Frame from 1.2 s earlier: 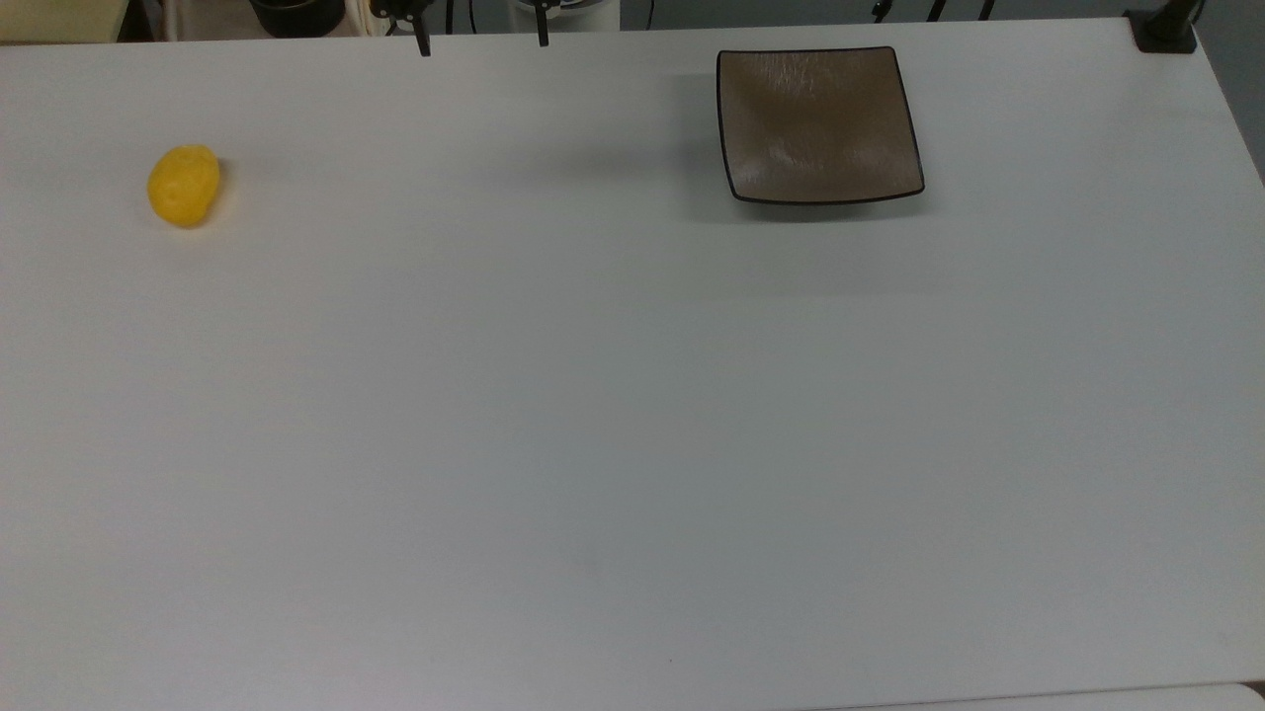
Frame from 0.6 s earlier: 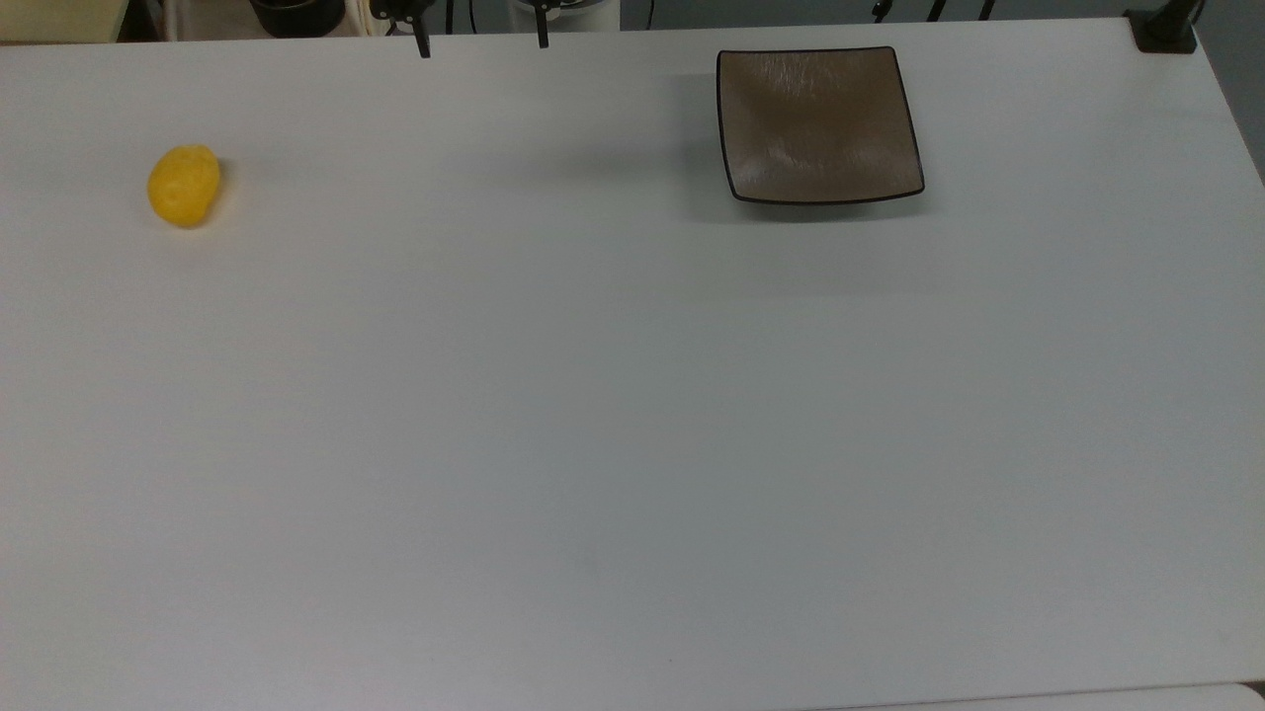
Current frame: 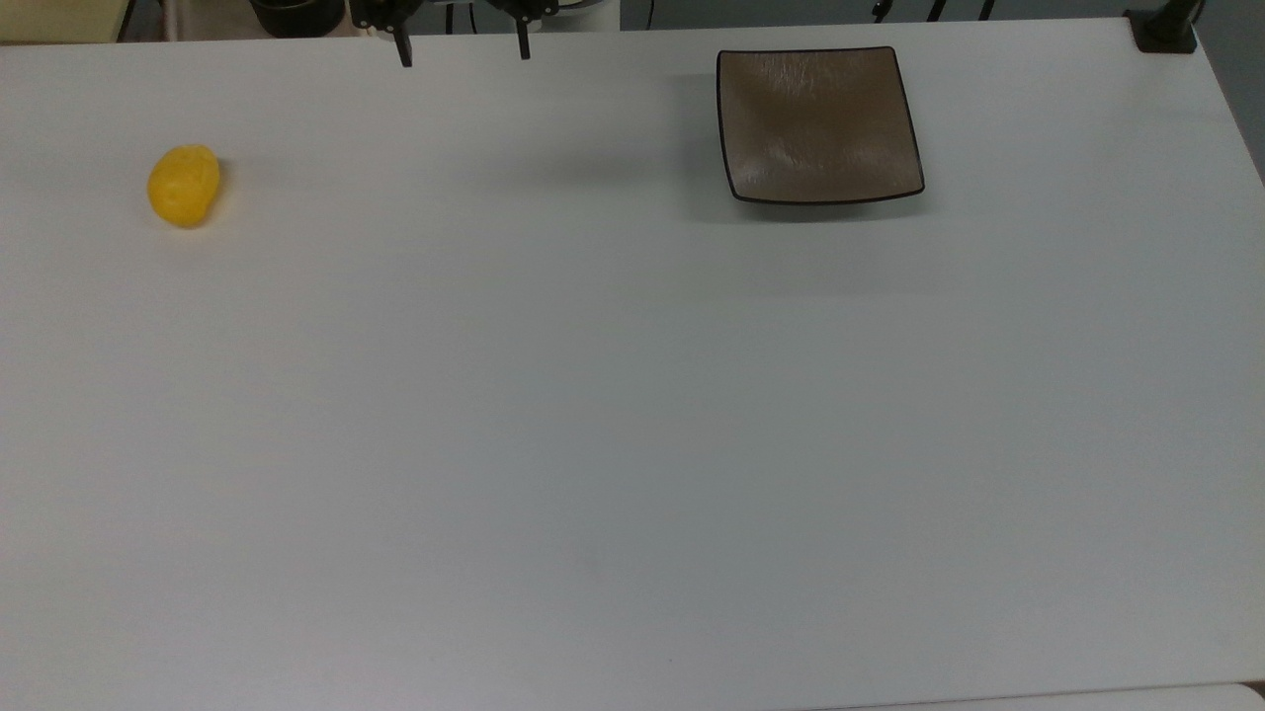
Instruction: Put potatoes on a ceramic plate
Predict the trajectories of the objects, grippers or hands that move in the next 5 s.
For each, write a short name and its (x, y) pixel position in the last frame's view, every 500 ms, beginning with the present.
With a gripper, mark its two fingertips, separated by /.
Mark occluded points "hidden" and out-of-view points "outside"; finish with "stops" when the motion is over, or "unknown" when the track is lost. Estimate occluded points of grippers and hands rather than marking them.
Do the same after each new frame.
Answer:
yellow potato: (184, 186) (184, 186) (184, 186) (184, 186) (184, 186) (184, 186) (184, 186) (189, 184) (196, 148) (239, 68) (400, 7)
gripper: (421, 97)/(519, 89) (341, 84)/(439, 86) (171, 46)/(264, 69) (99, 77)/(181, 108) (123, 142)/(200, 168) (167, 195)/(248, 197) (163, 209)/(245, 210) (175, 217)/(249, 217) (189, 200)/(245, 199) (213, 116)/(277, 110) (390, 41)/(455, 28)

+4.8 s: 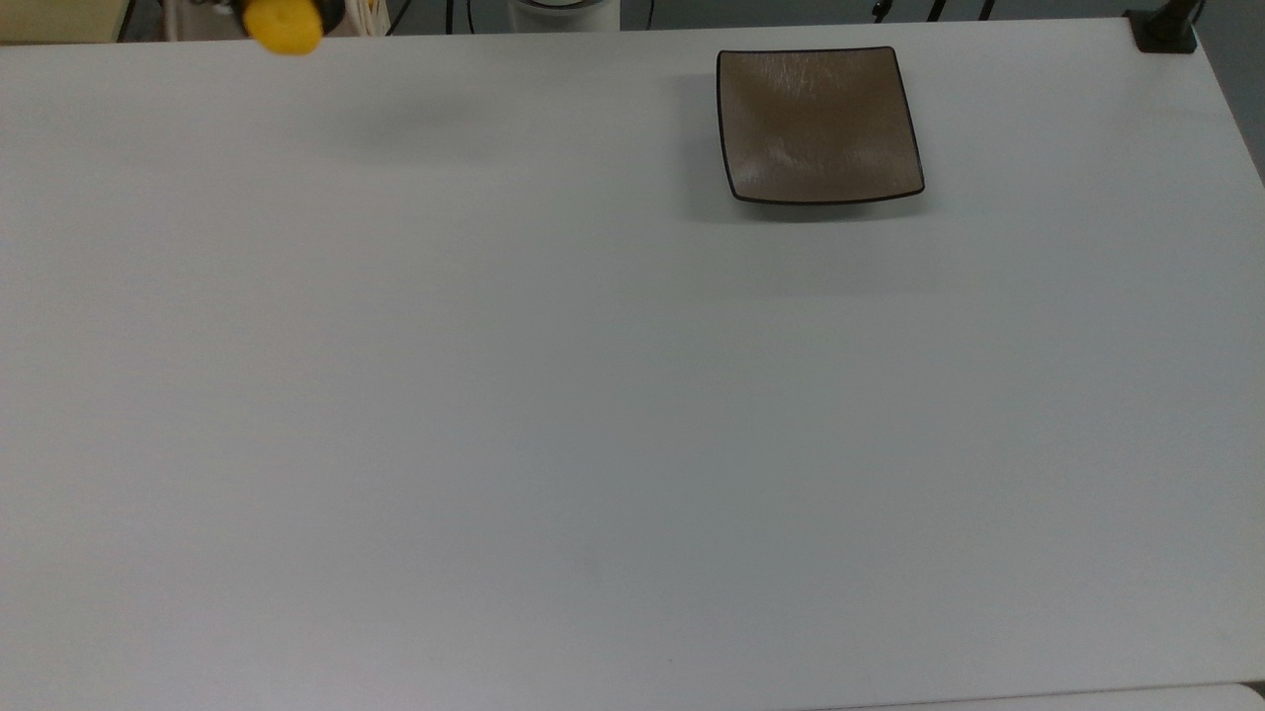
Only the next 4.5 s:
yellow potato: (283, 14) (530, 0) (690, 32) (749, 100) (793, 128) (804, 112) (813, 125) stops
gripper: (282, 65)/(347, 54) (505, 49)/(567, 33) (647, 78)/(704, 66) (713, 139)/(768, 134) (753, 158)/(805, 156) (751, 155)/(816, 153) (712, 142)/(794, 145) (609, 83)/(699, 99) (523, 57)/(614, 79) (470, 66)/(569, 62)

